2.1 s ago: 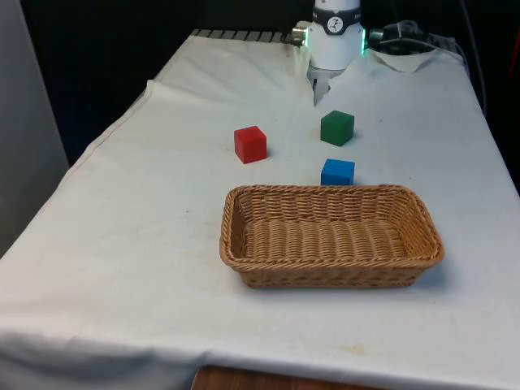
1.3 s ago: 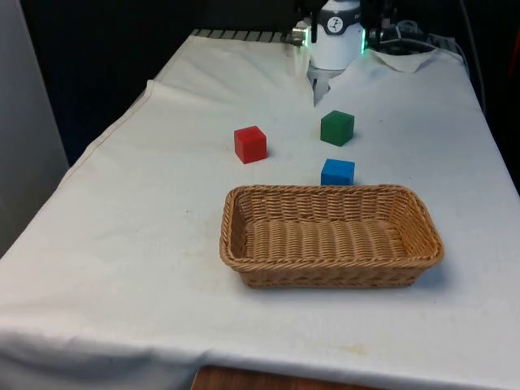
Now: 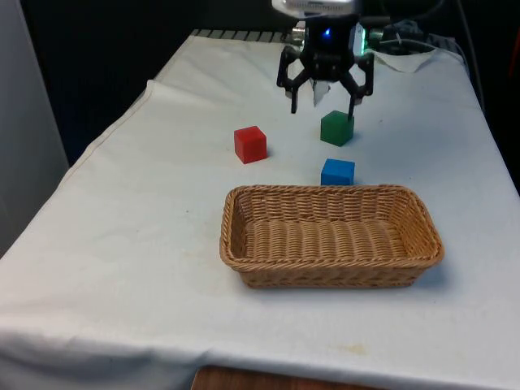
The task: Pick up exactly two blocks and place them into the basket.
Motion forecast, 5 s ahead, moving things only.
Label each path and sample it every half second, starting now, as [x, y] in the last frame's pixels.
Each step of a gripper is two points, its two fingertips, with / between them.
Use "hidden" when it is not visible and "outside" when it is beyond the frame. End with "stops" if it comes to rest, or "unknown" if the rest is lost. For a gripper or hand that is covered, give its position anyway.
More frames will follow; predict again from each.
blue cube: [337, 177] [337, 177] [337, 177] [337, 177] [337, 177] [328, 176] [330, 170] [337, 146] [345, 135] [356, 154] [358, 188]
black two-finger gripper: [293, 112]/[350, 119] [293, 135]/[349, 142] [300, 158]/[353, 167] [303, 168]/[356, 176] [303, 177]/[356, 185] [312, 184]/[345, 187] [314, 177]/[348, 181] [319, 154]/[355, 158] [325, 145]/[364, 146] [336, 164]/[376, 167] [338, 197]/[378, 202]

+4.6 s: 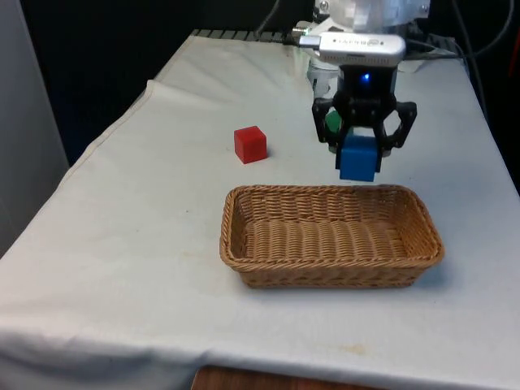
blue cube: [358, 158] [358, 196] [359, 218] [360, 223] stops
black two-finger gripper: [338, 168]/[378, 171] [337, 205]/[378, 210] [332, 222]/[384, 228] [328, 219]/[391, 226] [330, 192]/[396, 197] [334, 153]/[401, 155] [339, 113]/[405, 113] [338, 91]/[402, 92] [333, 81]/[392, 82] [324, 81]/[380, 82] [316, 87]/[369, 87]

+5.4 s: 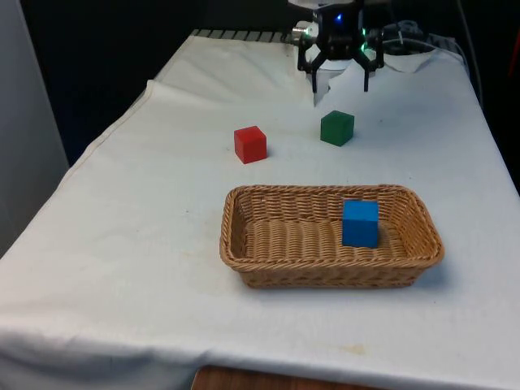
green cube: [337, 128] [337, 128] [337, 128] [337, 128] [337, 128] [337, 128] [335, 128] [333, 128] [336, 118] [337, 104] [336, 99]
black two-finger gripper: [314, 92]/[366, 91] [314, 100]/[363, 98] [310, 106]/[357, 106] [310, 115]/[357, 118] [310, 119]/[356, 125] [310, 122]/[355, 128] [313, 125]/[351, 129] [318, 128]/[348, 130] [320, 118]/[351, 119] [321, 106]/[353, 106] [319, 101]/[353, 100]

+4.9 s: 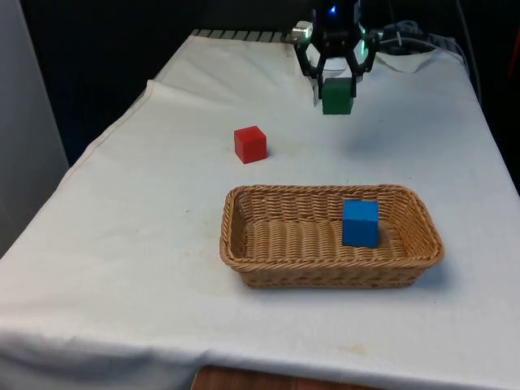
green cube: [337, 96] [334, 106] [333, 109] [334, 122] [328, 150] [318, 180] [308, 210] [304, 222] stops
black two-finger gripper: [320, 98]/[353, 97] [316, 109]/[351, 108] [314, 111]/[352, 111] [314, 124]/[354, 123] [306, 150]/[350, 150] [291, 173]/[343, 173] [276, 196]/[336, 197] [279, 197]/[344, 198] [295, 183]/[363, 184] [318, 165]/[385, 165] [337, 152]/[403, 151]

